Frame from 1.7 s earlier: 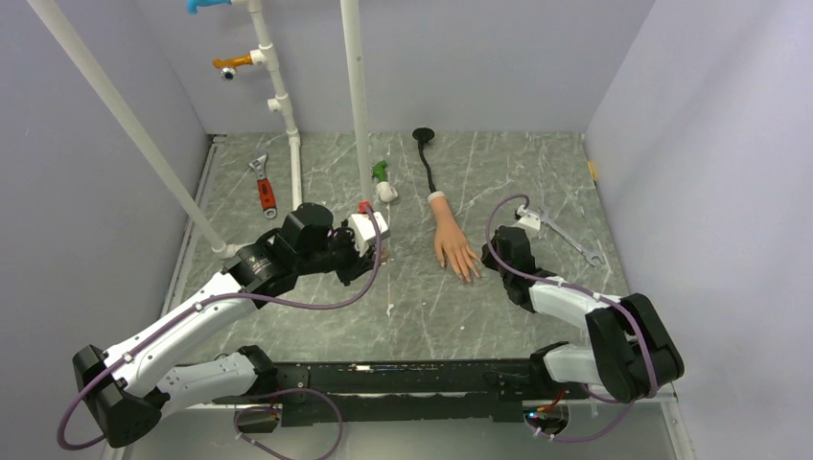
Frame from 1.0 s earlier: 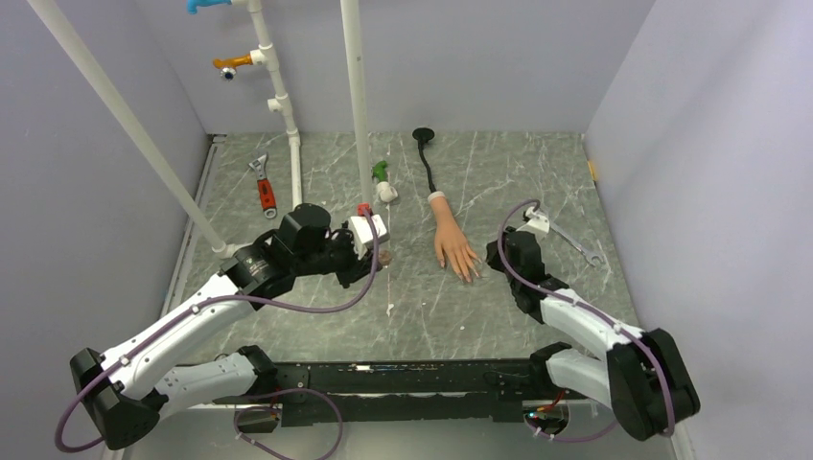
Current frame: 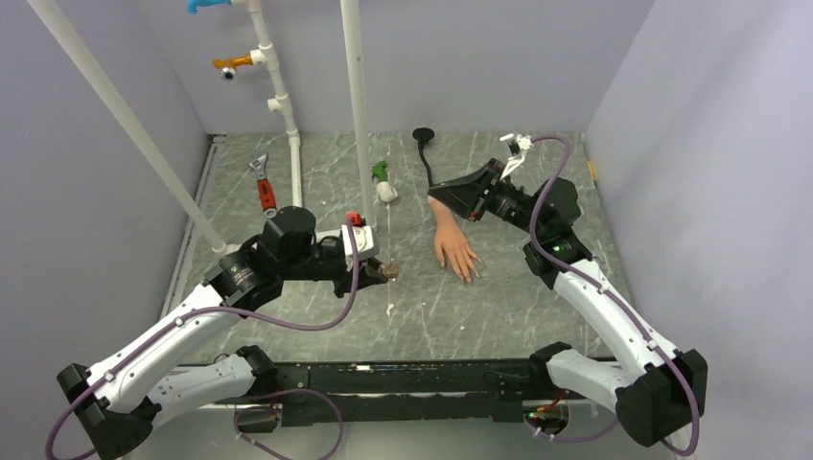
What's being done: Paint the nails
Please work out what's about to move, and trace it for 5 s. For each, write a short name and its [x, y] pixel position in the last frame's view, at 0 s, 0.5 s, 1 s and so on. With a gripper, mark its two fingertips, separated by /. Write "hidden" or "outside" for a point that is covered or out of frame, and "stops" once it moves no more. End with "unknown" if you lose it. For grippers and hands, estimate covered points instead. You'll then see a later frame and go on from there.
glitter nail polish bottle: [389, 271] [387, 265] [386, 259] [387, 255] [393, 251] stops
white nail polish brush cap: [433, 191] [421, 202] [409, 213] [399, 222] [403, 218] [407, 214] [405, 217] [404, 220] [404, 222] [400, 228] [396, 234]
robot's left gripper: [386, 272]/[387, 278] [386, 273]/[387, 278] [382, 266]/[384, 271] [382, 258]/[384, 263] [397, 248]/[399, 253] stops
robot's right gripper: [430, 188]/[432, 186] [391, 217]/[392, 213] [394, 231]/[395, 227] [392, 224]/[394, 220] [400, 217]/[402, 212] [402, 215]/[404, 211] [398, 219]/[400, 214] [397, 222]/[399, 218] [396, 224]/[398, 220] [392, 229]/[394, 225] [389, 238]/[391, 234]

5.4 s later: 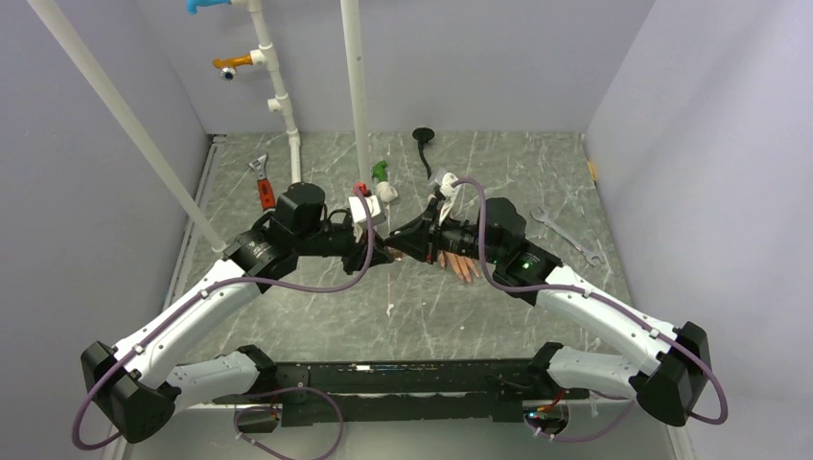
robot's right gripper: [387, 239]/[390, 235] [382, 231]/[386, 228] [372, 233]/[398, 213] [374, 228]/[403, 198] [392, 246]/[400, 212] [387, 248]/[388, 229] [387, 247]/[388, 239] [385, 243]/[386, 237] [377, 252]/[387, 229] [393, 250]/[402, 222] [393, 257]/[396, 235]

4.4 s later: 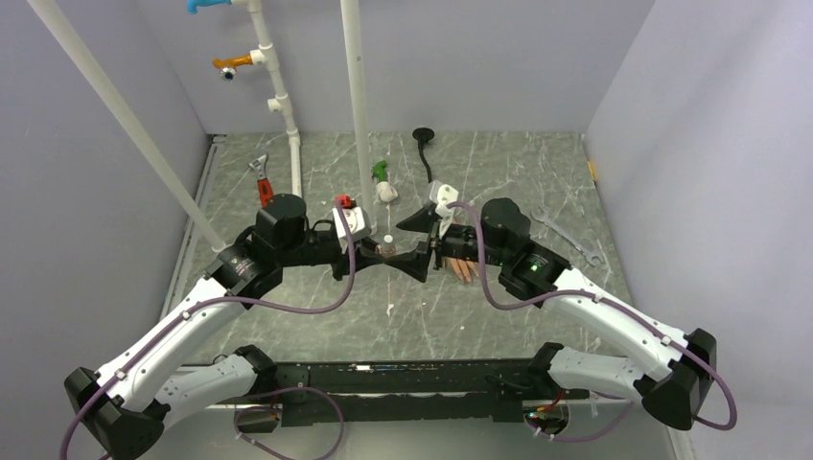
robot's right gripper: [386, 258]/[397, 225] [394, 256]/[397, 233] [389, 257]/[391, 239] [386, 252]/[387, 245] [385, 245]/[386, 239] [370, 232]/[374, 227] [366, 242]/[388, 216] [393, 254]/[405, 218] [389, 259]/[392, 237] [385, 259]/[385, 251] [383, 255]/[384, 248]

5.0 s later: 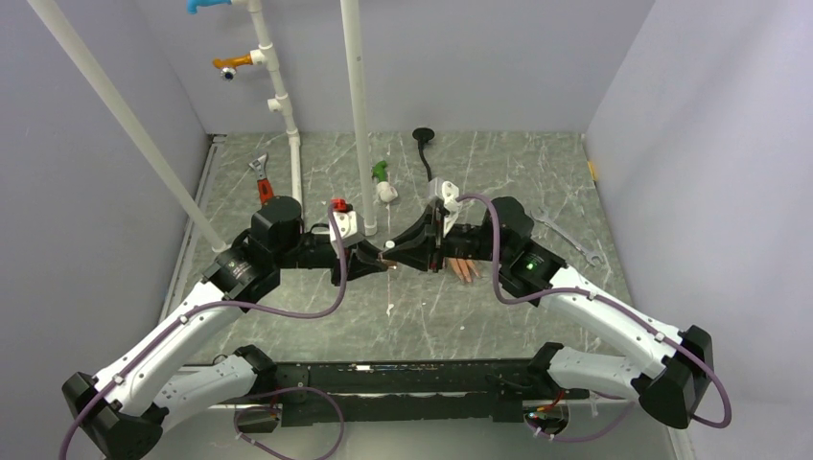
robot's right gripper: [383, 253]/[384, 246] [376, 238]/[380, 232] [376, 262]/[395, 221] [390, 265]/[393, 238] [385, 264]/[386, 245] [383, 258]/[384, 253] [379, 248]/[380, 243] [373, 242]/[377, 236] [371, 266]/[382, 229] [389, 264]/[391, 239] [383, 259]/[384, 241]

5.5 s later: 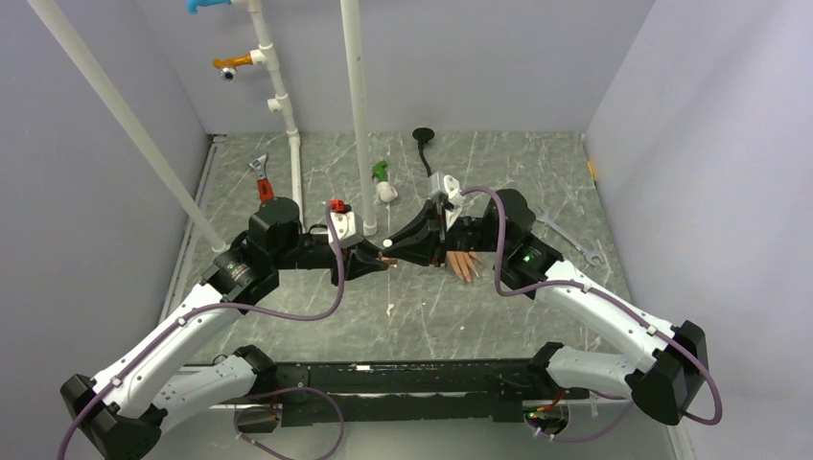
glitter nail polish bottle: [386, 257] [378, 246] [371, 237] [374, 240] [383, 250] stops
white nail polish brush cap: [387, 244] [380, 233] [373, 226] [376, 229] [384, 238] [387, 245] stops
robot's left gripper: [386, 258]/[387, 264] [379, 249]/[381, 254] [371, 241]/[373, 246] [372, 239]/[375, 244] [381, 250]/[383, 255] [387, 261]/[387, 266] [387, 262]/[387, 267] [387, 260]/[387, 265] [384, 253]/[386, 258] [381, 247]/[383, 252] [386, 259]/[387, 264]
robot's right gripper: [382, 251]/[382, 244] [373, 240]/[376, 234] [367, 229]/[371, 224] [364, 239]/[391, 207] [389, 258]/[397, 226] [386, 266]/[390, 237] [380, 254]/[382, 243] [380, 250]/[381, 243] [380, 243]/[383, 237] [374, 256]/[395, 220] [400, 246]/[411, 214]

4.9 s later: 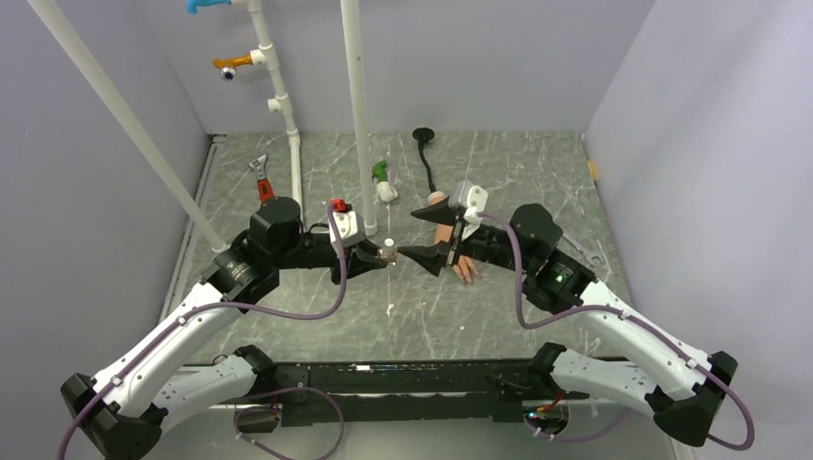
robot's right gripper: [397, 248]/[410, 214] [392, 263]/[395, 233] [386, 257]/[387, 239] [384, 255]/[385, 243] [384, 250]/[385, 243] [378, 242]/[382, 236] [371, 248]/[391, 220] [391, 232]/[410, 202] [389, 258]/[391, 229] [385, 253]/[386, 235] [383, 245]/[384, 238]

